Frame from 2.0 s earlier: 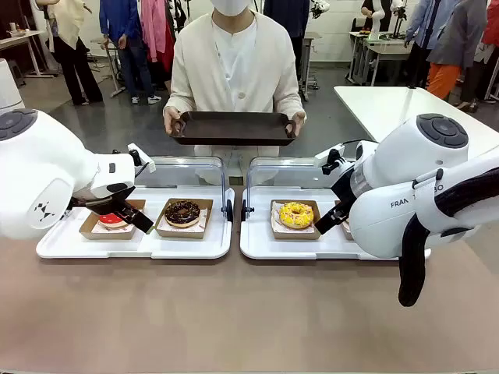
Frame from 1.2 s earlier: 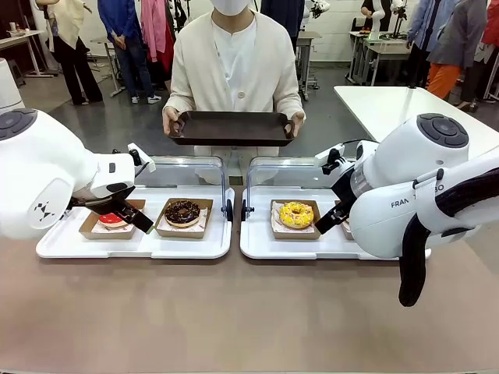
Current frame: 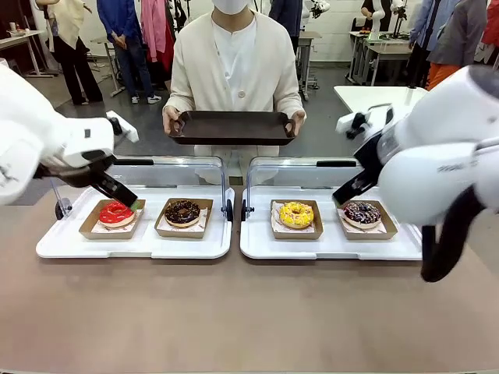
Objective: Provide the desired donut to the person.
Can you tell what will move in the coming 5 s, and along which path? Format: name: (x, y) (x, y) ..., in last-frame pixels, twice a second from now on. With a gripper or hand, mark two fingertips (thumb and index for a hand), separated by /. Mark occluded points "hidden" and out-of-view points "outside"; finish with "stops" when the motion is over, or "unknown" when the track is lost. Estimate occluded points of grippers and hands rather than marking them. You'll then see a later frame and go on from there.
robot's left gripper: (137, 208)/(111, 192) (100, 172)/(69, 152) (91, 164)/(59, 145) (92, 166)/(60, 147) (86, 154)/(63, 137) (28, 134)/(42, 124) outside/(4, 125) outside outside stops
robot's right gripper: (364, 186)/(336, 202) (424, 149)/(387, 169) (437, 148)/(398, 170) (435, 148)/(397, 170) (452, 131)/(423, 145) (459, 114)/(470, 129) outside outside outside stops

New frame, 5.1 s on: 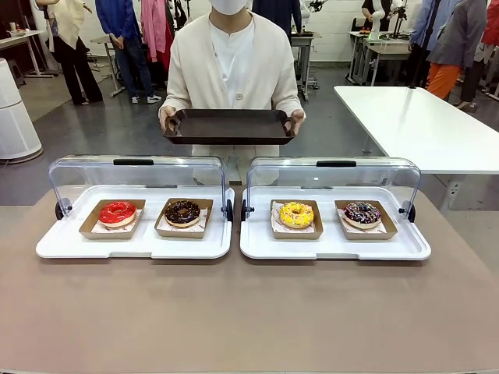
hand on the left: (174, 114)/(168, 130) (171, 116)/(166, 130) (170, 118)/(165, 131) (171, 118)/(166, 132) (168, 118)/(163, 132) (165, 119)/(160, 132) (158, 121)/(154, 133) (152, 123)/(149, 134) (148, 124)/(146, 135) (154, 123)/(149, 135) (158, 121)/(153, 134)
hand on the right: (292, 116)/(293, 132) (292, 117)/(294, 132) (295, 110)/(298, 122) (353, 71)/(364, 68) (367, 86)/(378, 92) (367, 116)/(376, 138) (360, 121)/(371, 146) (356, 119)/(367, 145) (352, 117)/(364, 144) (356, 119)/(367, 145) (360, 120)/(369, 149)
robot's right gripper: outside outside outside outside outside outside outside outside (472, 168)/(493, 186) (446, 177)/(464, 201) (442, 186)/(459, 212)

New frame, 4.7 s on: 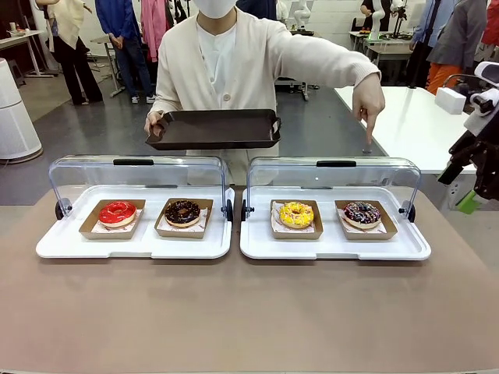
hand on the right: (358, 119)/(369, 146) (361, 121)/(370, 151) (364, 121)/(372, 150) (366, 121)/(375, 149) (368, 122)/(377, 149) (368, 122)/(377, 150) stops
robot's right gripper: (444, 182)/(462, 208) (442, 185)/(459, 211) (432, 189)/(452, 217) (381, 206)/(395, 234) (365, 224)/(375, 250) (358, 222)/(366, 247) (358, 222)/(366, 248) (356, 221)/(363, 245) (347, 218)/(354, 240) (350, 219)/(357, 241) (349, 221)/(358, 243)

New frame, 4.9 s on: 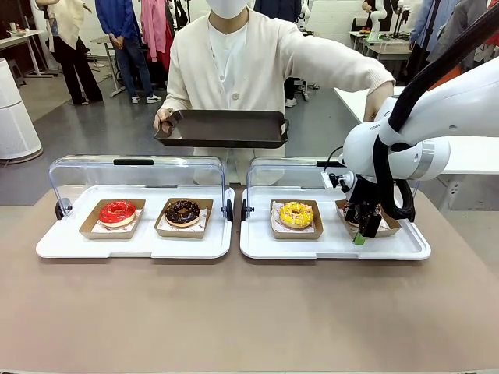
chocolate donut with colorful sprinkles in a cardboard box: (367, 217) (367, 217) (366, 218) (365, 218) (365, 218) (365, 217) (366, 215) (380, 190) (394, 166) (399, 156) (400, 156)
hand on the left: (165, 118)/(161, 131) (165, 119)/(161, 131) (165, 120)/(161, 131) (165, 120)/(161, 132) (166, 120)/(161, 132) (166, 120)/(161, 132) (167, 120)/(161, 132) (169, 120)/(163, 133) (171, 119)/(164, 135) (167, 123)/(159, 139) (159, 130)/(150, 146)
hand on the right: (368, 126)/(377, 153) (367, 126)/(376, 153) (366, 127)/(376, 153) (366, 127)/(376, 153) (367, 127)/(376, 153) (364, 124)/(372, 146) (356, 116)/(363, 127) (330, 118)/(337, 133) (304, 119)/(310, 138) (299, 122)/(307, 143) (309, 125)/(319, 148)
robot's right gripper: (349, 222)/(358, 243) (349, 221)/(357, 243) (346, 220)/(355, 242) (347, 226)/(354, 242) (349, 230)/(354, 241) (351, 236)/(351, 237) (355, 229)/(355, 230) (374, 191)/(374, 191) (379, 167)/(379, 168) stops

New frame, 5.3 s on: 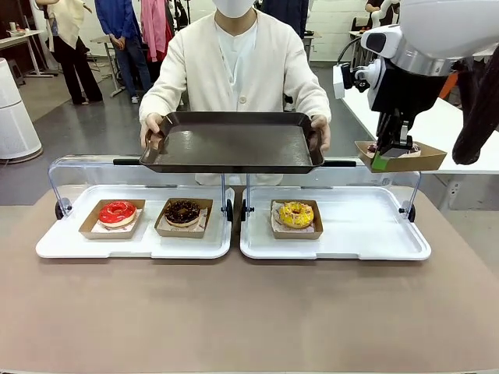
chocolate donut with colorful sprinkles in a cardboard box: (401, 156) (394, 150) (364, 136) (315, 125) (278, 116) (289, 120) (288, 127) (289, 134) (289, 135) (285, 131) (280, 130)
hand on the left: (157, 130)/(148, 146) (159, 131)/(149, 147) (160, 130)/(150, 147) (160, 128)/(150, 145) (160, 127)/(150, 143) (160, 127)/(150, 143) (161, 126)/(151, 143) (166, 126)/(156, 143) (167, 126)/(156, 143) (162, 126)/(151, 142) (155, 128)/(145, 144)
robot's right gripper: (378, 166)/(378, 167) (378, 166)/(378, 167) (329, 139)/(329, 139) (261, 127)/(261, 128) (255, 125)/(255, 125) (268, 128)/(268, 128) (266, 134)/(265, 135) (268, 132)/(266, 141) (270, 120)/(266, 137) (271, 118)/(267, 137) (303, 113)/(308, 130)

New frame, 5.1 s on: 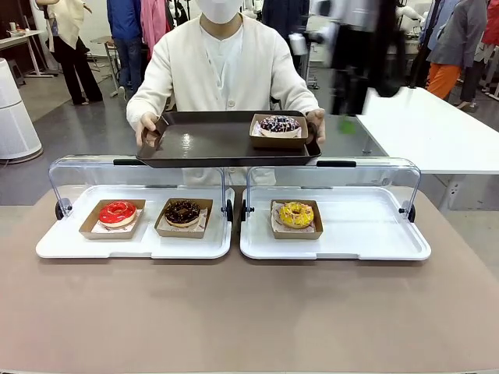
chocolate donut with colorful sprinkles in a cardboard box: (279, 130) (278, 123) (277, 121) stops
hand on the left: (154, 129)/(143, 145) (157, 121)/(146, 137) (167, 119)/(158, 134) (179, 118)/(171, 132) (182, 118)/(175, 132) (181, 119)/(174, 133) stops
hand on the right: (309, 117)/(320, 142) (306, 110)/(317, 133) (303, 110)/(312, 130) (299, 111)/(307, 129) (297, 111)/(305, 129) (297, 112)/(304, 130) (296, 113)/(304, 131) (296, 113)/(304, 131) (296, 114)/(304, 131) (296, 114)/(303, 132) (301, 115)/(305, 132)
robot's right gripper: (325, 114)/(332, 132) (403, 131)/(416, 150) (402, 131)/(415, 151) (402, 131)/(415, 150) (402, 131)/(415, 150) (404, 132)/(419, 150) (453, 109)/(486, 126) outside outside outside outside

